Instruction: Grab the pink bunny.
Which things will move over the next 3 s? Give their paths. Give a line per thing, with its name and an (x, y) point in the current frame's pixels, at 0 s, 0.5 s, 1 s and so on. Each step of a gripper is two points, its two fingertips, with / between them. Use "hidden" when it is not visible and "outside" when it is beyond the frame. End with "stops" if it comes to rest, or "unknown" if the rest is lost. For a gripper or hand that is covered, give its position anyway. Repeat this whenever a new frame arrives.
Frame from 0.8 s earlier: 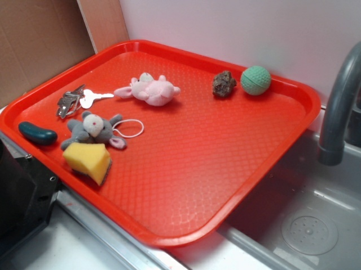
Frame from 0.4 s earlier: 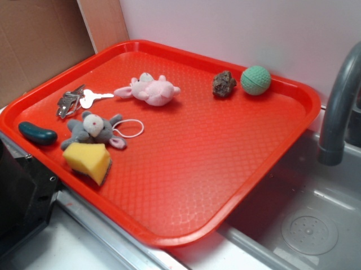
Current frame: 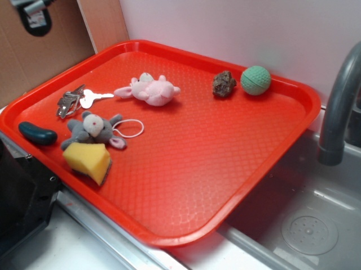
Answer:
pink plush bunny: (151, 91) (151, 91) (147, 95) (147, 97) (148, 97) (147, 98) (136, 102)
gray plush animal: (94, 132) (94, 132) (94, 132) (94, 132) (94, 132) (94, 132) (84, 139)
robot's right gripper: (37, 20)/(50, 33) (114, 37)/(112, 57) (144, 73)/(135, 96) (143, 92)/(134, 117) (147, 97)/(140, 121) (145, 102)/(146, 117) (137, 98)/(139, 109)

